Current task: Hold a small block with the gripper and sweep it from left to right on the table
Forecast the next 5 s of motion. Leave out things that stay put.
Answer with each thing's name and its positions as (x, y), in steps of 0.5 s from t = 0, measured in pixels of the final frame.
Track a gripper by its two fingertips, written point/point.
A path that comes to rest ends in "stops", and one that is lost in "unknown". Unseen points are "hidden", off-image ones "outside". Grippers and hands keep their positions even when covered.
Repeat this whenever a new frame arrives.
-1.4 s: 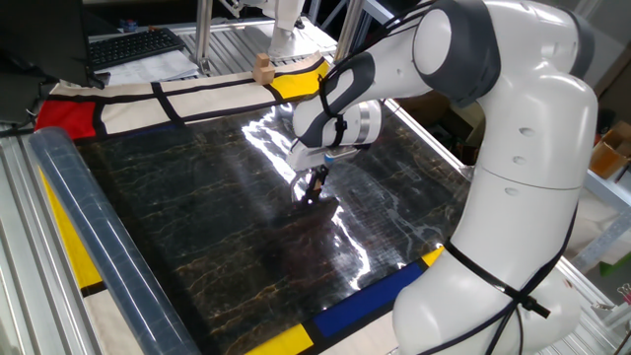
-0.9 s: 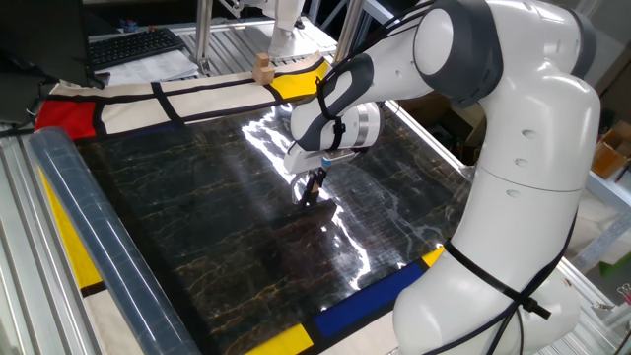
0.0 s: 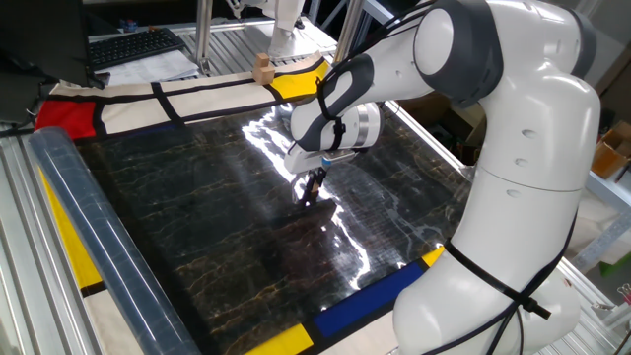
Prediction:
small wooden block: (313, 190) (305, 194) (298, 199) (295, 199) (295, 197) (295, 195) (294, 196) (292, 199) (288, 205) (284, 210) (283, 212)
robot gripper: (304, 200)/(314, 199) (297, 203)/(307, 202) (290, 205)/(300, 204) (287, 204)/(298, 203) (288, 201)/(299, 201) (288, 199)/(300, 198) (287, 199)/(299, 198) (284, 203)/(296, 202) (280, 209)/(292, 208) (277, 215)/(288, 214) (275, 217)/(287, 216)

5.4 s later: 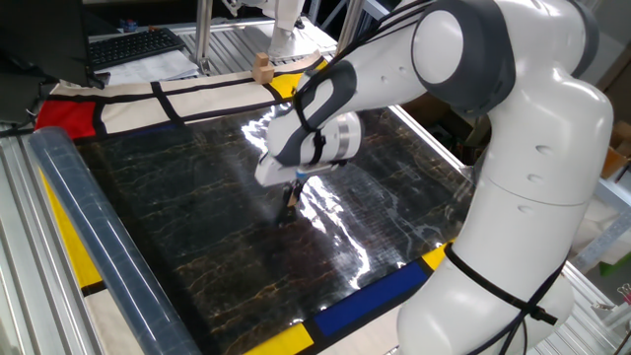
small wooden block: (292, 200) (297, 189) (295, 195) (289, 203) (287, 206) (286, 207) (287, 206) (281, 208) (272, 212) stops
robot gripper: (285, 204)/(297, 203) (290, 192)/(302, 191) (287, 199)/(299, 198) (282, 207)/(294, 206) (279, 210)/(292, 209) (279, 211)/(292, 209) (279, 210)/(293, 208) (274, 212)/(287, 210) (264, 216)/(278, 213) stops

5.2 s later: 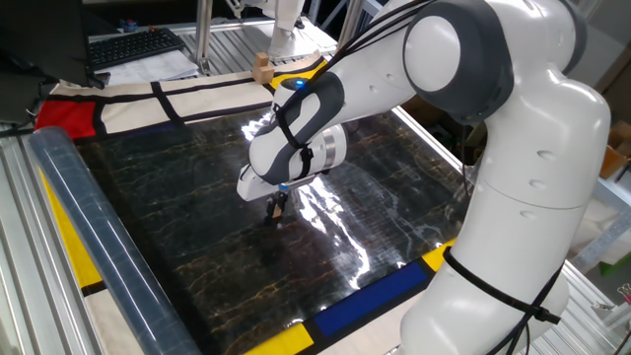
small wooden block: (276, 211) (269, 212) (266, 213) (259, 221) stops
robot gripper: (268, 215)/(282, 212) (261, 216)/(275, 213) (258, 217)/(272, 214) (251, 225)/(265, 221) stops

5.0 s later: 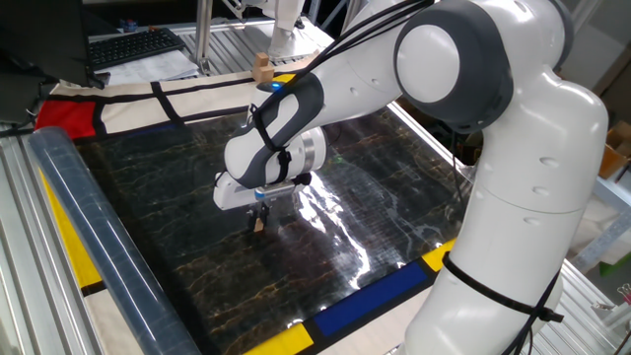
small wooden block: (257, 224) (257, 224) (257, 224) (257, 224) (257, 224) (265, 217) (272, 211) (269, 215) (264, 220) (257, 225) (253, 229)
robot gripper: (249, 228)/(264, 224) (249, 228)/(264, 224) (249, 228)/(264, 224) (249, 228)/(264, 224) (249, 228)/(264, 224) (257, 221)/(272, 217) (264, 215)/(279, 212) (261, 219)/(275, 216) (256, 224)/(270, 221) (249, 229)/(264, 226) (245, 233)/(260, 230)

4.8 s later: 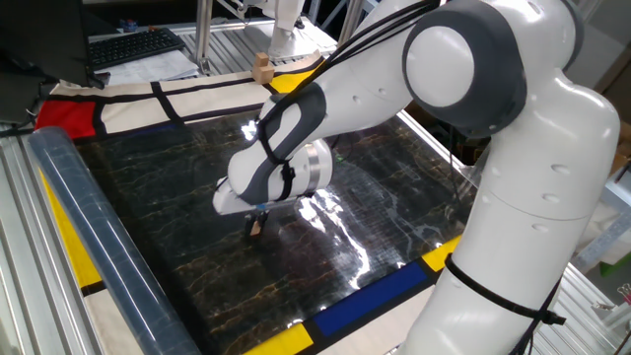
small wooden block: (254, 228) (252, 231) (249, 234) (247, 236) (246, 236) (241, 238) (233, 243) (228, 246) (223, 250) stops
robot gripper: (246, 232)/(261, 229) (243, 235)/(258, 232) (241, 238)/(255, 235) (240, 240)/(254, 237) (240, 240)/(253, 237) (234, 242)/(248, 239) (226, 247)/(240, 244) (220, 250)/(235, 247) (215, 254)/(230, 250) stops

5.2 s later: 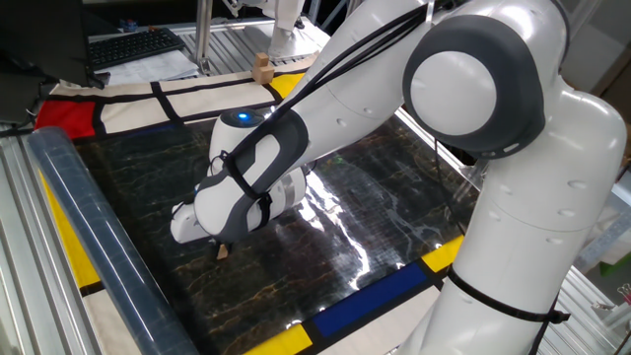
robot gripper: (213, 255)/(228, 251) (213, 255)/(228, 251) (211, 256)/(230, 251) (205, 258)/(237, 248) (200, 260)/(242, 247) (199, 261)/(244, 247) (199, 261)/(244, 247) (199, 261)/(244, 247) (206, 252)/(250, 237) (217, 235)/(260, 221) (224, 226)/(266, 212)

